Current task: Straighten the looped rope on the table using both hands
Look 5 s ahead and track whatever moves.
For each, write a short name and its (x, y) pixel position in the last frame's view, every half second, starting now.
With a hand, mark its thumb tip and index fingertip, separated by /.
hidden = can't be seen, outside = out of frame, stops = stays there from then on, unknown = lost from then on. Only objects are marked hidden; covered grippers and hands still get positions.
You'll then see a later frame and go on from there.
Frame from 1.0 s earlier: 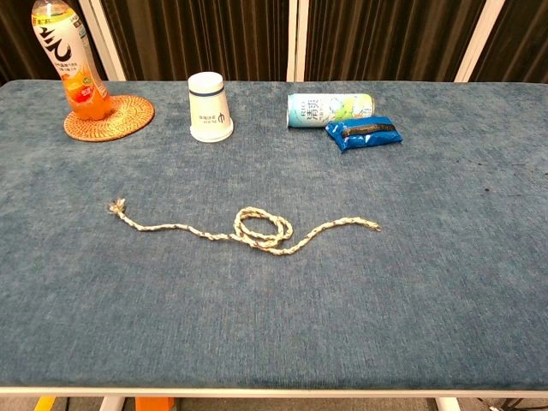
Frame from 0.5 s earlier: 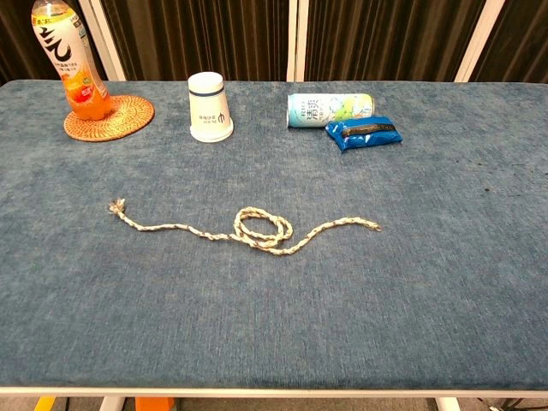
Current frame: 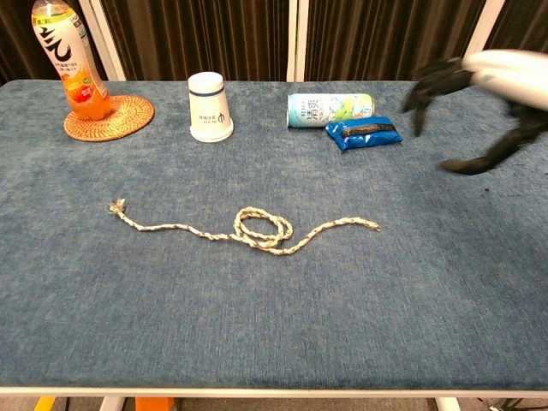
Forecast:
beige braided rope: (249, 230) (249, 230) (249, 230) (249, 229) (251, 222) (260, 210) (263, 208) (263, 209) (263, 209) (259, 202) (260, 191)
left robot hand: outside outside outside outside outside (102, 201)/(134, 143) (167, 229)/(173, 204) (149, 229)/(149, 215) (140, 229)/(142, 222) (119, 217)/(119, 210) (70, 198)/(71, 191)
right robot hand: (439, 165)/(417, 134) (360, 215)/(347, 194) (331, 230)/(319, 218) (332, 227)/(325, 221) (342, 204)/(336, 199) (360, 168)/(353, 163) (366, 164)/(360, 159) (365, 167)/(359, 162) (365, 168)/(359, 163) (394, 159)/(387, 154) (454, 155)/(447, 149)

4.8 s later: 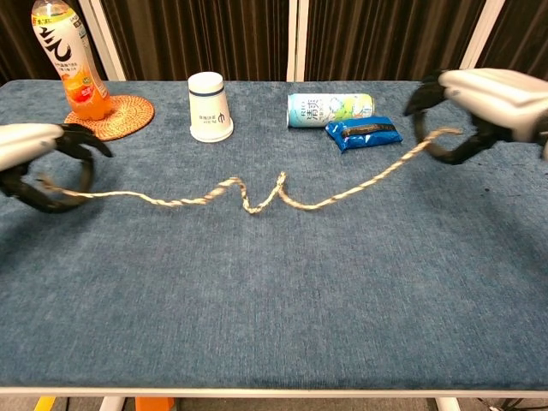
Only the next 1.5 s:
beige braided rope: (255, 192) (266, 189) (273, 197) (275, 204)
left robot hand: (83, 199)/(85, 192) (49, 196)/(49, 189) (39, 201)/(54, 170) outside
right robot hand: (429, 148)/(421, 142) (492, 166)/(486, 159) (509, 190)/(499, 147) outside

